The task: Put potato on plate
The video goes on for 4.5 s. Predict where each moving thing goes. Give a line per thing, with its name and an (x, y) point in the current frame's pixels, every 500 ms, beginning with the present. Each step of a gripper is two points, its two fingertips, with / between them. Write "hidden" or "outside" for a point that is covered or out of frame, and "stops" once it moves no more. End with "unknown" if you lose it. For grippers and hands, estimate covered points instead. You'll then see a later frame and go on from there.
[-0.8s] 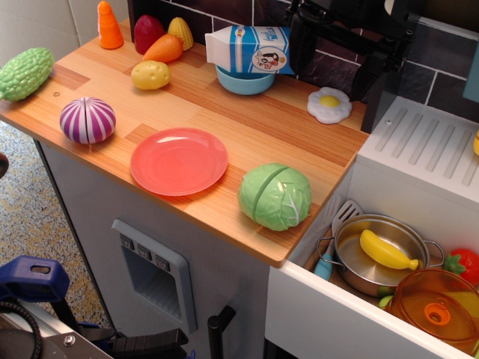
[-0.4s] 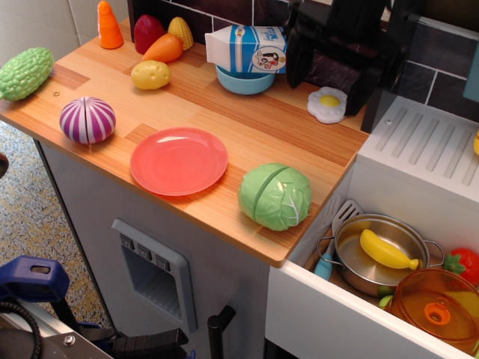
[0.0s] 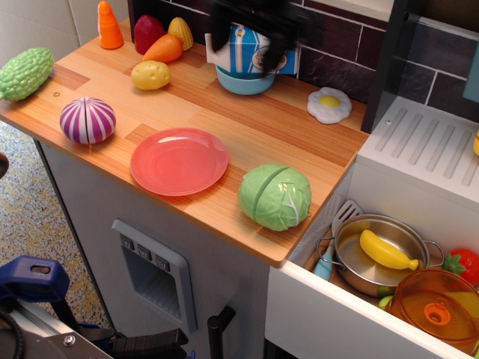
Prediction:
yellow toy potato: (151, 75) (151, 75) (151, 75) (151, 75) (151, 75) (153, 77) (165, 90) (178, 104) (190, 117) (167, 152)
black robot gripper: (216, 51)/(267, 73) (184, 50)/(225, 72) (151, 48)/(184, 71) (137, 55)/(165, 76) (135, 68)/(161, 86) (136, 81)/(161, 97) (147, 96)/(178, 111) (159, 111)/(194, 125) (171, 126)/(211, 139) (156, 128)/(206, 142)

